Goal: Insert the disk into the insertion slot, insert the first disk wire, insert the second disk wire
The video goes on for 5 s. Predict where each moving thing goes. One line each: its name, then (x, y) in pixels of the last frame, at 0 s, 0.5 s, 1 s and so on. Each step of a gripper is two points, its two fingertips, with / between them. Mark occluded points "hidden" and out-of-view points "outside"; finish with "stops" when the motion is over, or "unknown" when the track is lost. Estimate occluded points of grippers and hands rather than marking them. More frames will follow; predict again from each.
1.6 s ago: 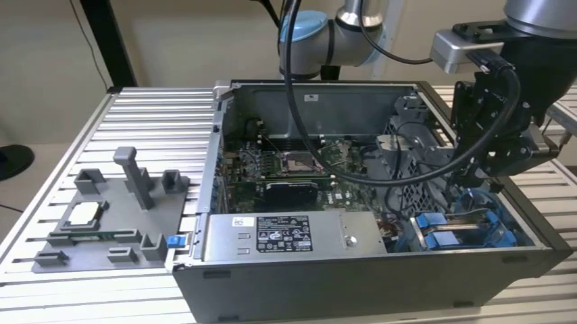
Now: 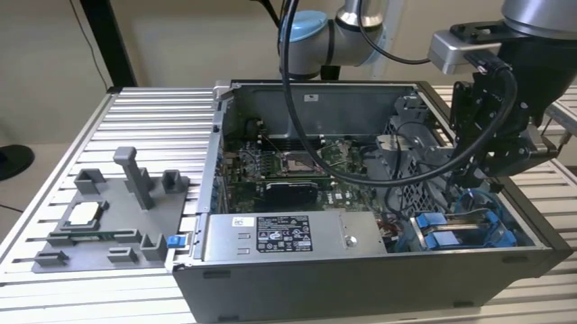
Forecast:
gripper: (449, 146)/(484, 195) (450, 146)/(485, 195) (463, 176)/(463, 176) (462, 176)/(462, 176) (462, 176)/(462, 176) (450, 146)/(484, 195) (450, 146)/(484, 196) (451, 147)/(484, 198) (449, 145)/(480, 196) (451, 147)/(483, 200) (450, 148)/(482, 202)

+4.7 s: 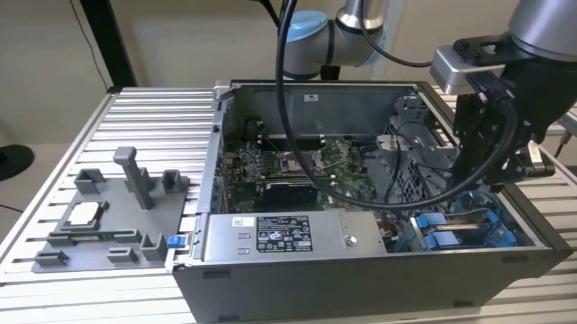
gripper: (452, 148)/(483, 202) (450, 148)/(481, 202) (449, 148)/(480, 202) (459, 179)/(459, 179) (459, 179)/(459, 179) (459, 180)/(459, 180) (460, 180)/(460, 180) (468, 180)/(468, 180) (474, 182)/(474, 182) (476, 186)/(476, 186) (475, 192)/(475, 192)

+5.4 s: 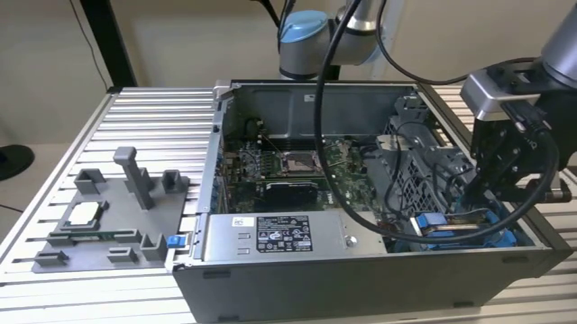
gripper: (473, 197)/(473, 197) (474, 202)/(474, 202) (478, 205)/(478, 205) (479, 205)/(479, 205) (479, 205)/(479, 205) (479, 206)/(479, 206) (479, 207)/(479, 207) (480, 208)/(480, 208) (482, 210)/(482, 210) (481, 209)/(481, 209) (478, 207)/(478, 207)

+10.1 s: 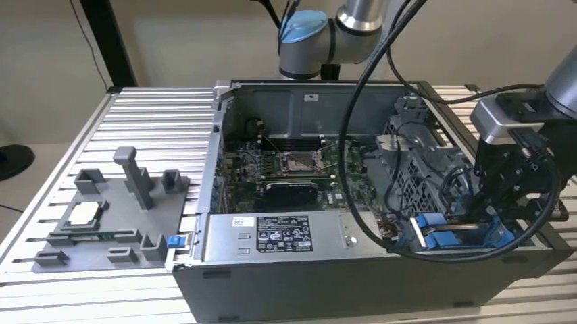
gripper: (474, 213)/(474, 213) (474, 213)/(474, 213) (478, 208)/(478, 208) (484, 201)/(484, 201) (488, 196)/(488, 196) (489, 194)/(489, 194) (489, 194)/(489, 194) (490, 194)/(490, 194) (491, 192)/(491, 192) stops

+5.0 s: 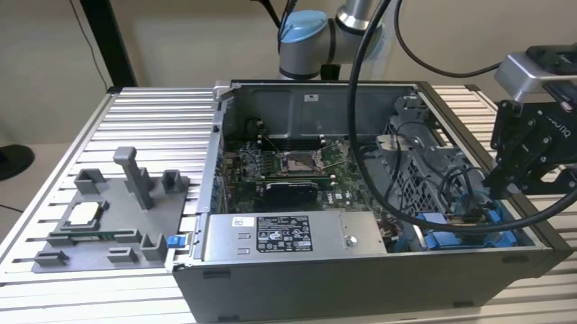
gripper: (493, 190)/(493, 190) (496, 190)/(496, 190) (498, 190)/(498, 190) (499, 190)/(499, 190) (499, 190)/(499, 190) (499, 188)/(499, 188) (501, 186)/(501, 186) (505, 184)/(505, 184) (504, 182)/(504, 182) (504, 182)/(504, 182) (493, 150)/(529, 203)

